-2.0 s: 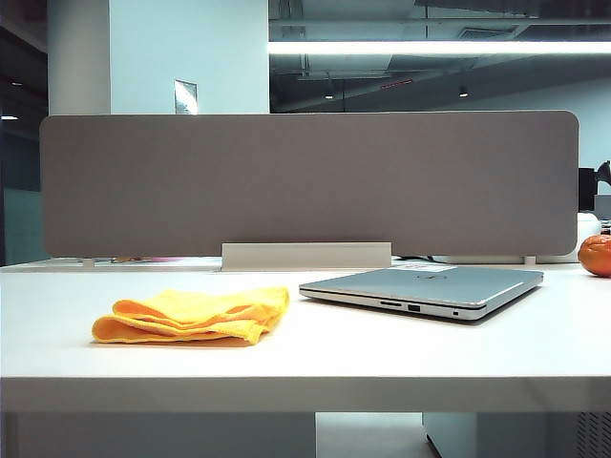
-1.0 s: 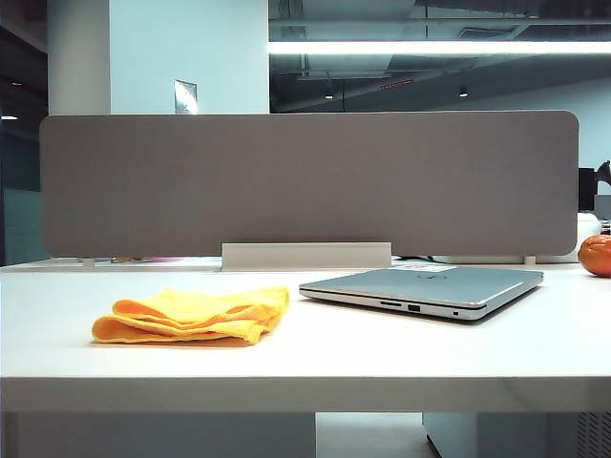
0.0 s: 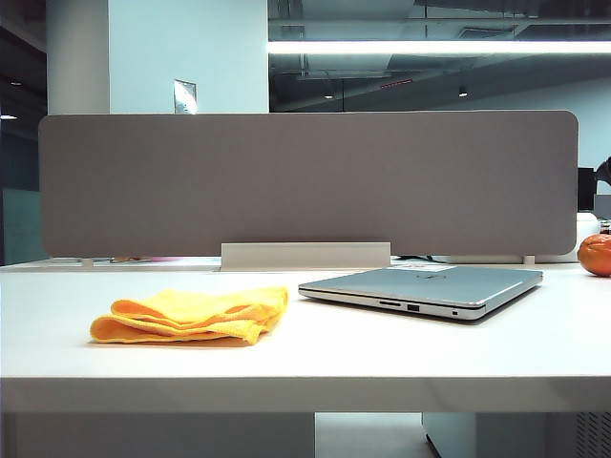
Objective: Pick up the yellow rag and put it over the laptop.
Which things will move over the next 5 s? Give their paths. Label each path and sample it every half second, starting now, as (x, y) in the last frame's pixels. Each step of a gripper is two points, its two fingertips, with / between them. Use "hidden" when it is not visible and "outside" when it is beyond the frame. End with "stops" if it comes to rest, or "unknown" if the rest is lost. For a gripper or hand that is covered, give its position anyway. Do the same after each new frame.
yellow rag: (194, 316) (194, 316) (194, 316) (194, 316) (194, 316) (199, 316) (230, 279) (283, 185) (370, 174) (422, 242) (434, 269)
robot's left gripper: outside outside outside (57, 237)/(94, 218) (116, 302)/(173, 274) (136, 326)/(171, 311) (189, 287)/(192, 285) (259, 133)/(261, 130) (361, 126)/(364, 124) (408, 224)/(411, 222) (381, 263)/(404, 249)
robot's right gripper: outside outside outside outside (609, 164)/(609, 164) (609, 165)/(609, 165) outside outside outside outside outside

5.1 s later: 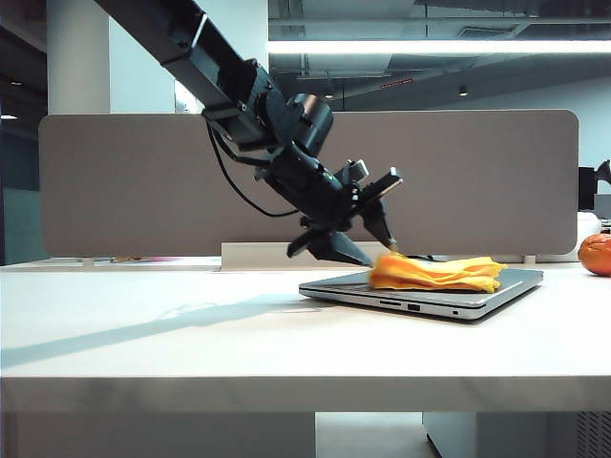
robot's left gripper: (373, 264)/(396, 250) (298, 209)/(312, 202) (240, 133)/(242, 132) (171, 85)/(174, 84) (136, 104)/(139, 103) (84, 157)/(87, 156) (78, 157)/(81, 156) (62, 145)/(66, 145) outside outside outside

